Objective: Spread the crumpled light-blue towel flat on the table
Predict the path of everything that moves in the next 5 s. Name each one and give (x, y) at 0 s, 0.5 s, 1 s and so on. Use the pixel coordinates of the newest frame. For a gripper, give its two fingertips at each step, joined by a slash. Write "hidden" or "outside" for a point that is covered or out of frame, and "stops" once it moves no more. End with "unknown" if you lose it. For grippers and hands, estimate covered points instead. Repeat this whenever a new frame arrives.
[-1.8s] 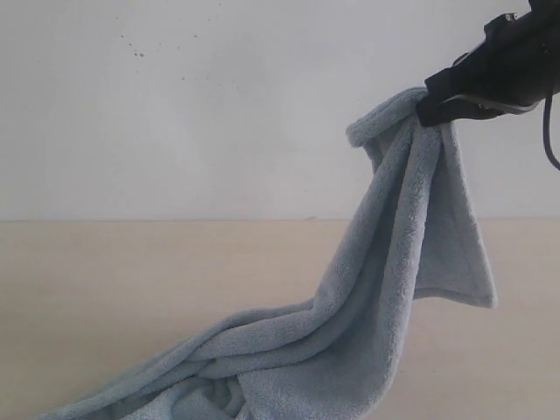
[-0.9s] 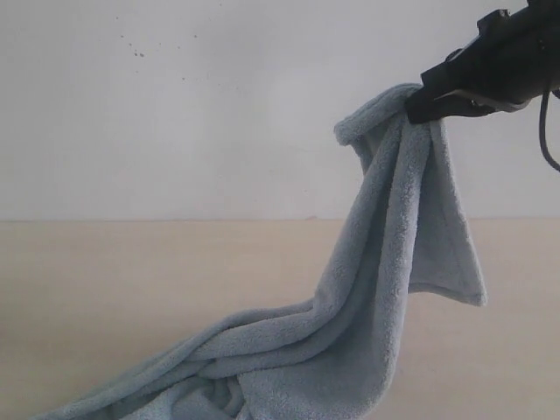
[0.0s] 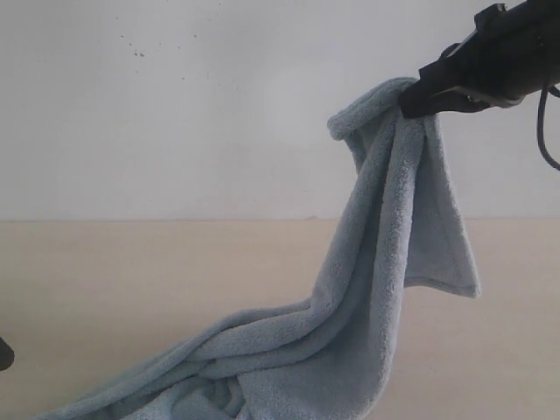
light-blue towel: (339, 308) (338, 307) (331, 314) (323, 321) (338, 373) (178, 414) hidden hidden hidden hidden hidden
robot's right gripper: (405, 105)/(406, 105) (403, 104)/(404, 104) (399, 104)/(400, 104) (441, 116)/(443, 115) outside outside outside/(558, 415) outside/(498, 418) outside outside outside

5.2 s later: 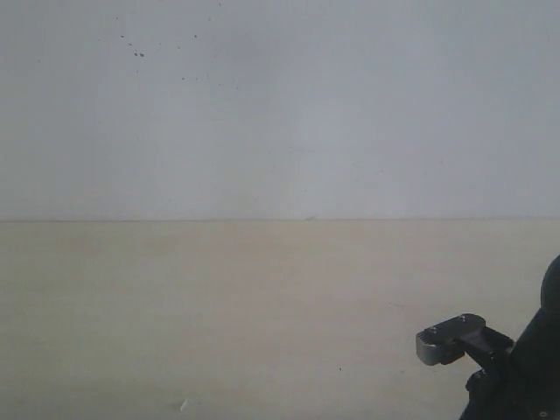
light-blue towel: hidden hidden (352, 383) (436, 405) (425, 403) (503, 385) (499, 367) (499, 366) (497, 364) (495, 363) (491, 362)
robot's right gripper: outside (532, 328)/(533, 328) outside outside outside outside (546, 257)/(547, 257) (539, 255)/(540, 255) (532, 252)/(533, 252) (522, 248)/(523, 247) (500, 247)/(501, 246)

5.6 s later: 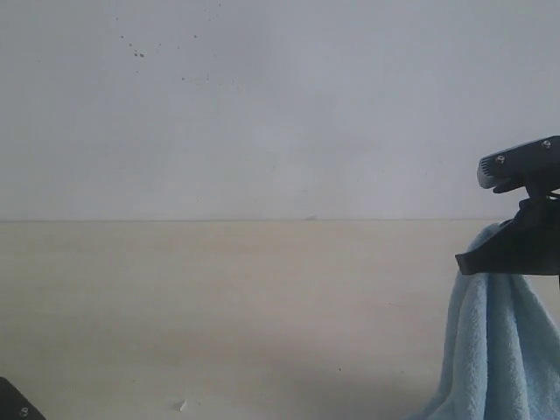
light-blue towel: (486, 360) (384, 352) (309, 350) (296, 365) (286, 390) (292, 356) (289, 352) stops
robot's left gripper: outside outside outside outside outside (40, 257)/(44, 260) outside/(20, 231) outside/(2, 268) outside stops
robot's right gripper: (499, 247)/(500, 246) outside outside outside outside (508, 216)/(509, 216) (494, 214)/(520, 203) outside outside outside outside

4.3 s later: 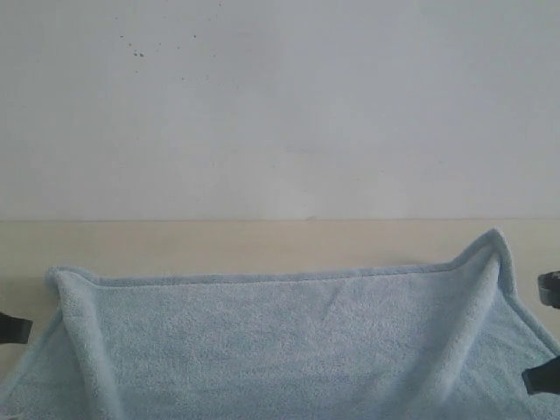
robot's right gripper: outside outside outside outside outside (520, 328)/(520, 328) (519, 328)/(519, 328) (518, 327)/(518, 327) (515, 324)/(515, 324) (521, 302)/(522, 302) (524, 293)/(525, 293)

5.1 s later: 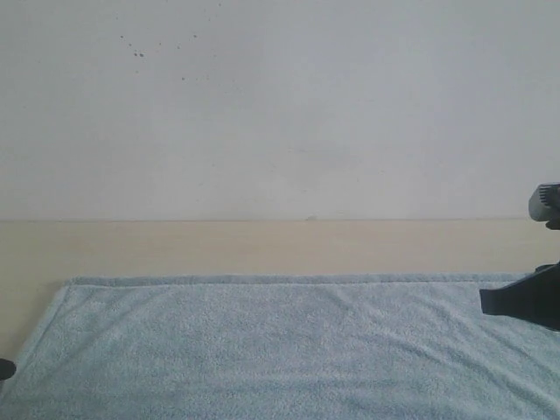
robot's right gripper: (524, 293)/(525, 293) (514, 185)/(514, 185) outside outside outside outside outside outside stops

